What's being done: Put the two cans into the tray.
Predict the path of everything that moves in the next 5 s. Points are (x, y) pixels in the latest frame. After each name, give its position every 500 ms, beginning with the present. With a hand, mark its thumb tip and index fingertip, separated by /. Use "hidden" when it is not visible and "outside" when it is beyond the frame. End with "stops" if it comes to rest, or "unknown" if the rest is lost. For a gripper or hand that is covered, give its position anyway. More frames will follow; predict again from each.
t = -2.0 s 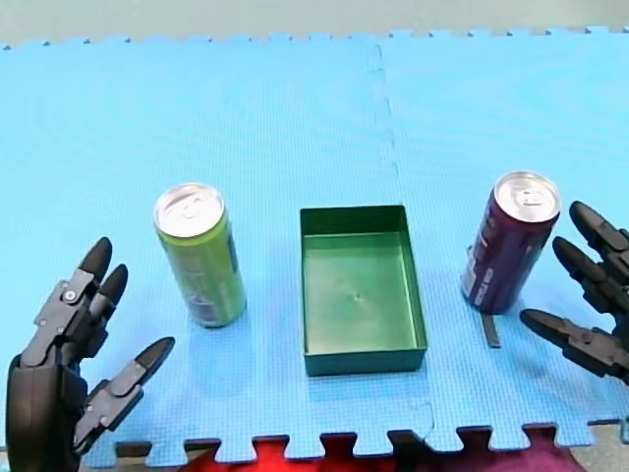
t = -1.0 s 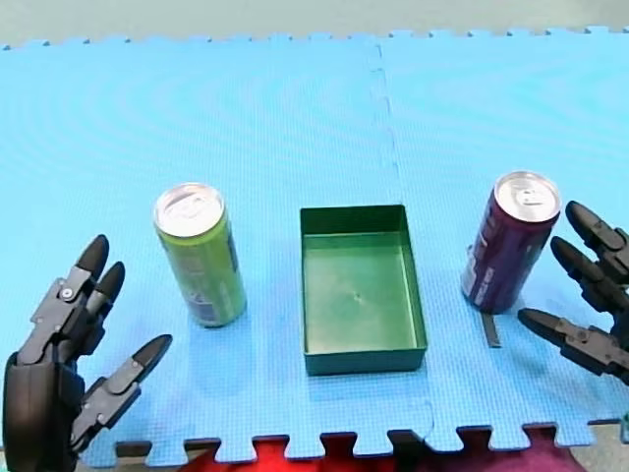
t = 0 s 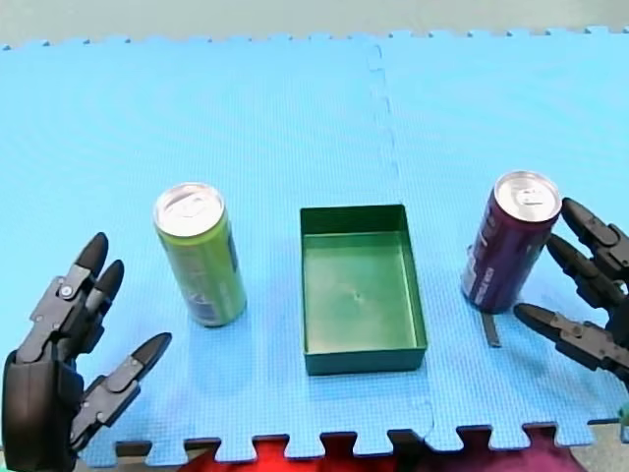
right hand: (514, 309)/(564, 200) (509, 303)/(557, 196) (505, 299)/(551, 193) (502, 290)/(548, 184) (503, 286)/(542, 178) (496, 291)/(540, 182) (491, 304)/(540, 189) (488, 315)/(539, 194) (480, 306)/(533, 192) (471, 296)/(524, 189) (469, 290)/(517, 182)

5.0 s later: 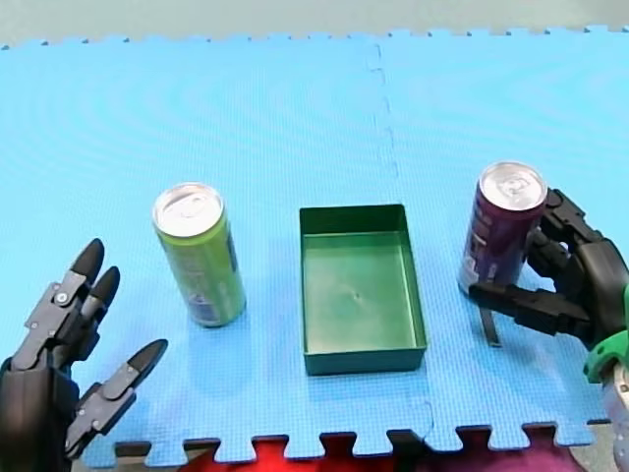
purple can: (502, 234) (500, 233) (509, 228) (509, 223) (504, 207) (495, 182) (482, 170) (457, 162) (427, 154) (401, 145) (372, 157)
left hand: (166, 341)/(98, 240) (165, 343)/(96, 243) (164, 342)/(95, 241) (164, 341)/(96, 240) (165, 342)/(99, 242) (171, 342)/(106, 240) (179, 343)/(116, 243) (182, 344)/(120, 246) (182, 345)/(121, 246) (181, 341)/(118, 244) (180, 340)/(115, 242)
right hand: (469, 290)/(517, 182) (468, 275)/(512, 158) (473, 261)/(520, 157) (472, 256)/(519, 154) (464, 238)/(516, 137) (454, 215)/(507, 111) (442, 206)/(491, 98) (416, 203)/(459, 89) (388, 197)/(428, 78) (364, 190)/(399, 67) (338, 200)/(369, 80)

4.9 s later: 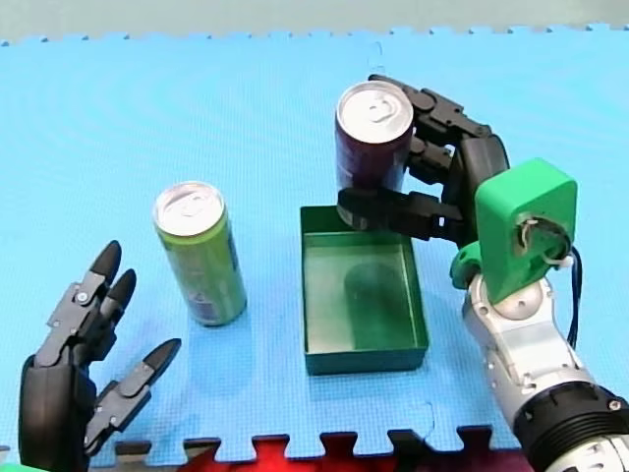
purple can: (372, 154) (366, 171) (368, 176) (374, 182) (379, 190) (378, 199) (381, 208) (383, 213) (385, 212) stops
left hand: (180, 340)/(115, 242) (180, 341)/(115, 243) (177, 344)/(112, 246) (168, 348)/(102, 251) (162, 350)/(92, 254) (162, 348)/(92, 251) (162, 346)/(92, 249) stops
right hand: (339, 198)/(370, 78) (334, 212)/(364, 95) (335, 216)/(365, 100) (341, 221)/(374, 107) (345, 228)/(379, 117) (345, 237)/(377, 127) (349, 244)/(380, 137) (351, 248)/(382, 141) (353, 249)/(387, 141) stops

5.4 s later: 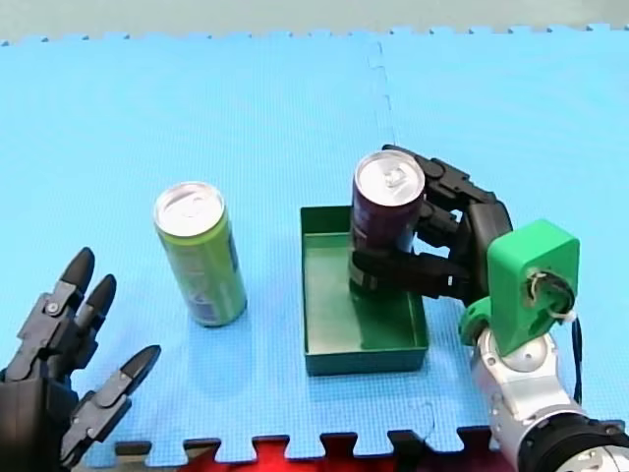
purple can: (385, 219) (385, 223) (384, 227) (384, 231) (381, 233) stops
right hand: (353, 258)/(383, 147) (353, 260)/(383, 151) (352, 264)/(383, 156) (352, 267)/(384, 160) (349, 268)/(382, 159) (344, 269)/(377, 158) (349, 271)/(382, 157) (357, 272)/(384, 157) (365, 272)/(387, 157) (367, 285)/(387, 163) (371, 288)/(389, 161)

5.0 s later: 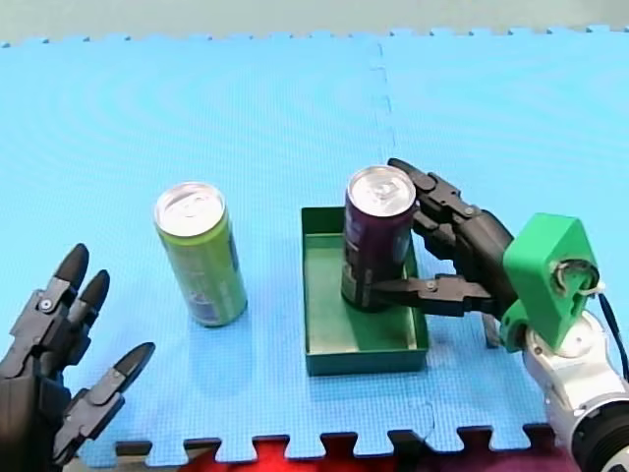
left hand: (153, 344)/(83, 245) (153, 345)/(81, 246) (152, 348)/(80, 249) (151, 349)/(80, 250) (151, 348)/(80, 251) (146, 330)/(72, 230) (152, 318)/(73, 213) (169, 317)/(95, 206) (186, 317)/(116, 199) (196, 308)/(128, 189) (205, 301)/(137, 182)
right hand: (371, 288)/(389, 161) (401, 269)/(427, 140) (436, 251)/(473, 123) (465, 251)/(505, 127) (480, 261)/(518, 141) (477, 273)/(509, 155) (473, 279)/(502, 162) stops

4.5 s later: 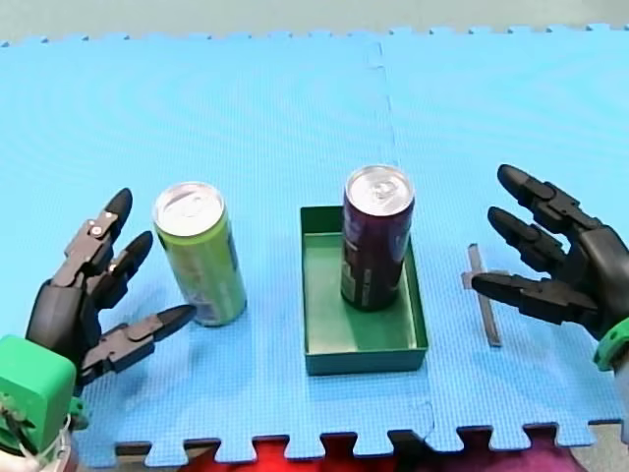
green can: (201, 254) (201, 254) (201, 254) (201, 254) (201, 254) (201, 253) (201, 251) (203, 250) (206, 248) (201, 243) (199, 238)
left hand: (196, 309)/(128, 190) (204, 302)/(137, 183) (217, 301)/(155, 181) (227, 306)/(172, 183) (231, 303)/(178, 182) (233, 294)/(176, 178) (235, 289)/(177, 175) (240, 289)/(184, 174) (244, 288)/(203, 182) (240, 284)/(203, 183) (238, 279)/(199, 179)

